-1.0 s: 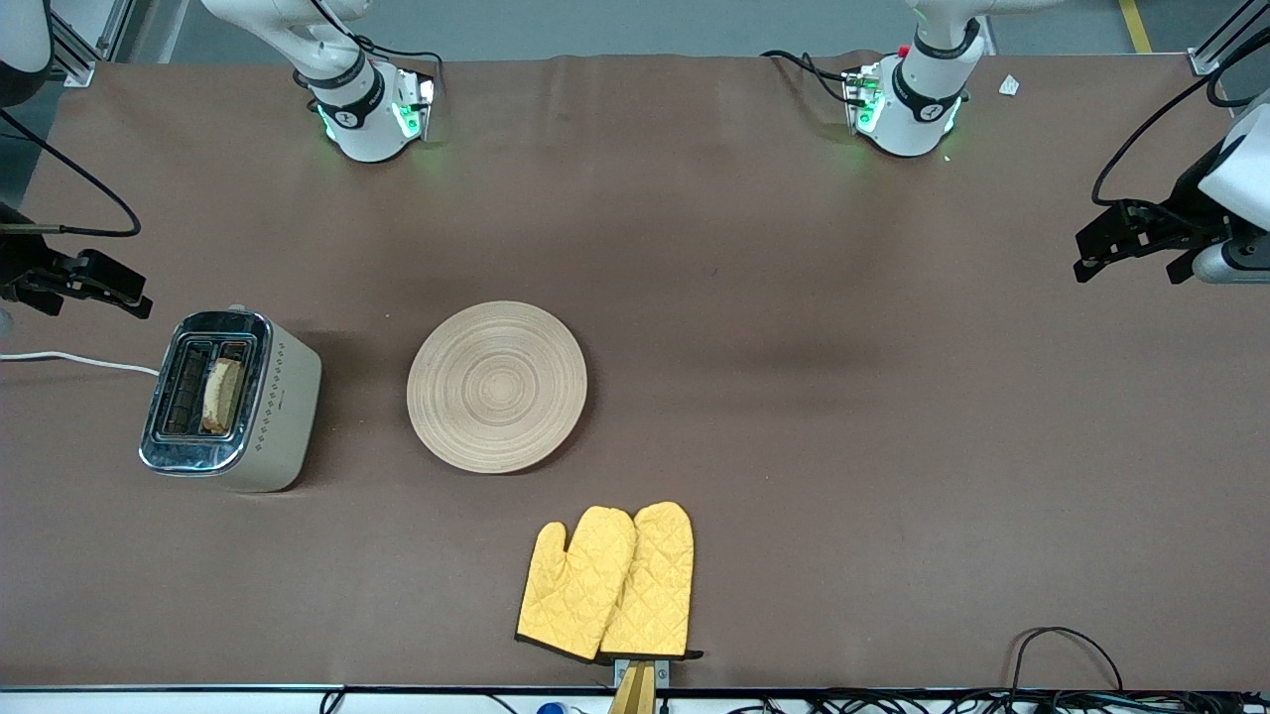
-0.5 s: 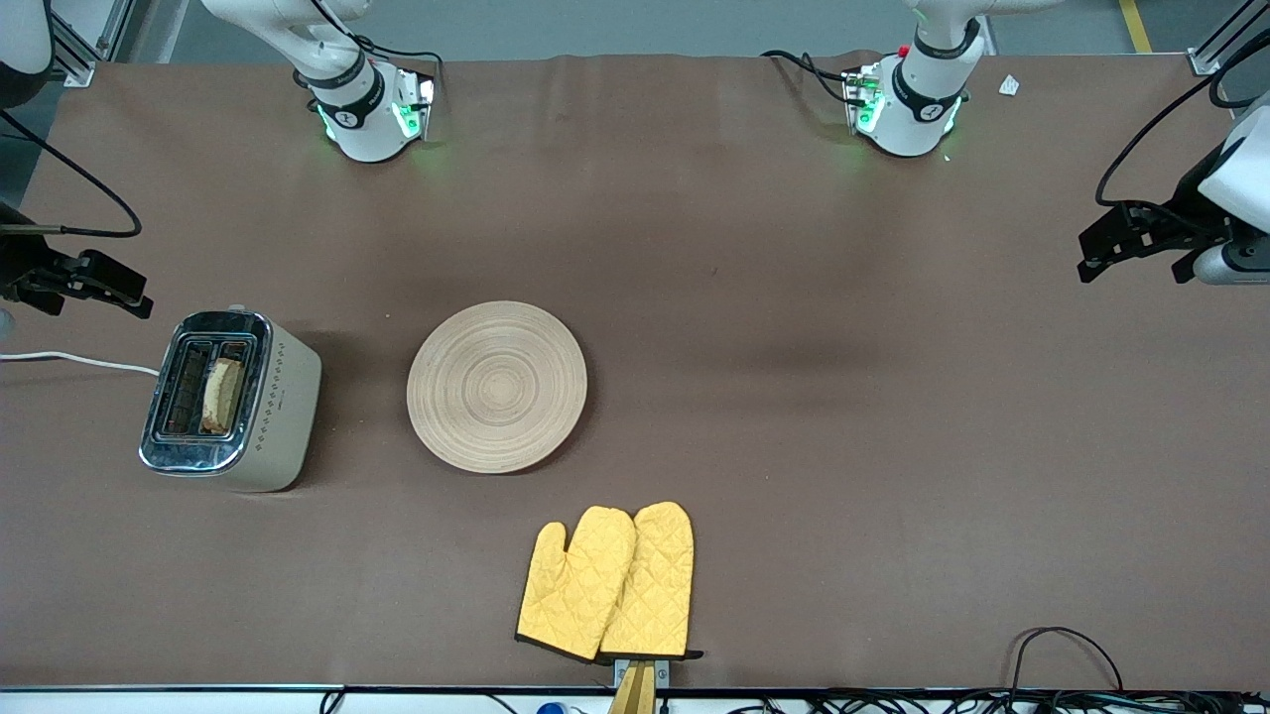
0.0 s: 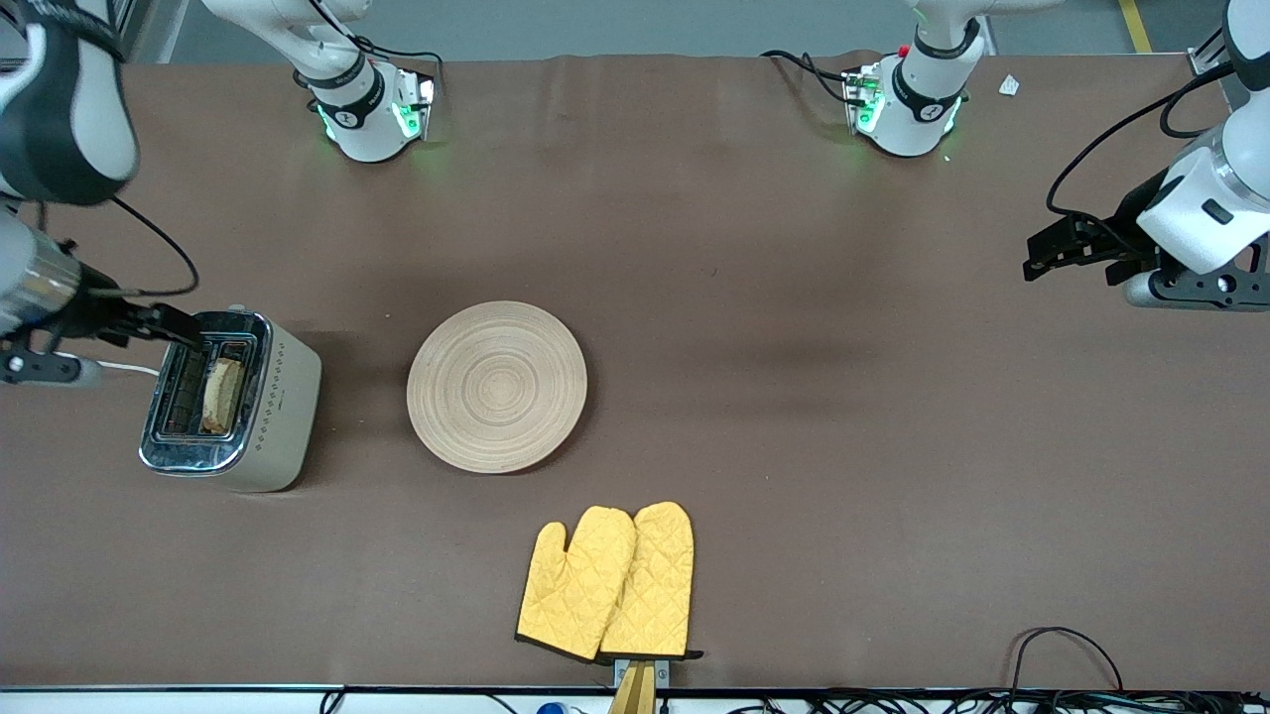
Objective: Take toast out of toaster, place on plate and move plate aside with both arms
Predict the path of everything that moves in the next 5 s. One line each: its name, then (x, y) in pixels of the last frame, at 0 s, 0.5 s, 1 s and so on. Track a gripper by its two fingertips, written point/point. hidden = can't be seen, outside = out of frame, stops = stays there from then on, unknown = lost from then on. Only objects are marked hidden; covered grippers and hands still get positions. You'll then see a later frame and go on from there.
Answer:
slice of toast: (222, 397) (222, 397) (222, 397) (248, 371) (477, 393) (522, 400) (500, 407) (500, 407) (500, 407) (499, 407) (508, 412)
robot's left gripper: (1028, 274)/(1104, 278) (1032, 273)/(1108, 277) (1032, 272)/(1108, 277) (1033, 270)/(1108, 275) (1004, 267)/(1072, 273) (845, 347)/(894, 352) (725, 375)/(771, 379) (611, 378)/(654, 379) (565, 387)/(606, 388) (558, 388)/(584, 389) (562, 394)/(568, 395)
robot's right gripper: (130, 342)/(199, 346) (189, 377)/(247, 381) (209, 386)/(224, 387) (231, 350)/(239, 351) (520, 370)/(526, 370) (475, 390)/(487, 389) (407, 385)/(452, 379) (232, 338)/(297, 338) (30, 325)/(113, 323) outside/(83, 311) (16, 318)/(104, 312)

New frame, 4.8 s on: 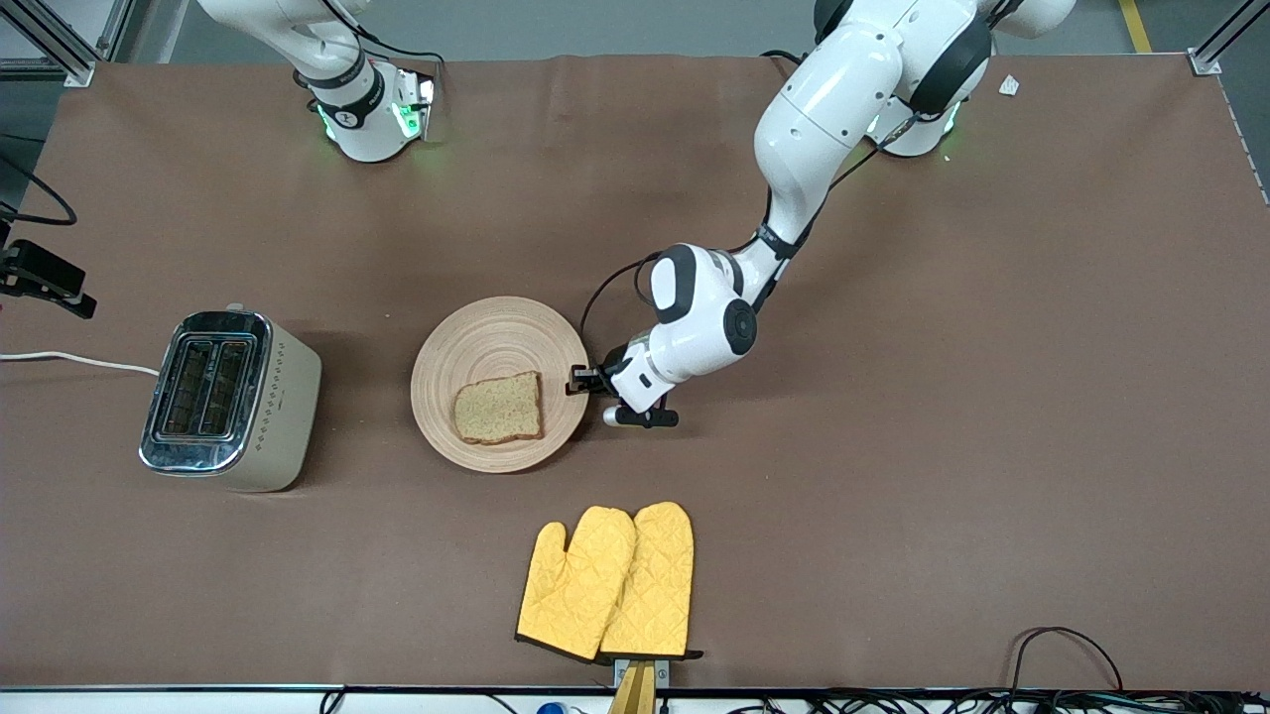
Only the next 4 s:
slice of toast: (498, 409) (521, 417) (668, 416) (823, 403) (878, 406) (891, 413) stops
round wooden plate: (500, 385) (524, 391) (678, 389) (837, 378) (891, 381) (903, 389) stops
robot's left gripper: (564, 390)/(574, 391) (575, 401)/(581, 402) (725, 408)/(729, 410) (920, 410)/(921, 413) (961, 406)/(961, 409) (972, 413)/(973, 418) (1046, 416)/(1073, 434) (1046, 352)/(1116, 368) (1021, 293)/(1103, 305)
robot's right gripper: outside/(88, 310) (22, 320)/(110, 313) (34, 315)/(121, 307) (29, 315)/(118, 307) (47, 316)/(136, 306) (47, 316)/(135, 306) (46, 316)/(134, 307) (49, 317)/(137, 307) (68, 318)/(156, 306)

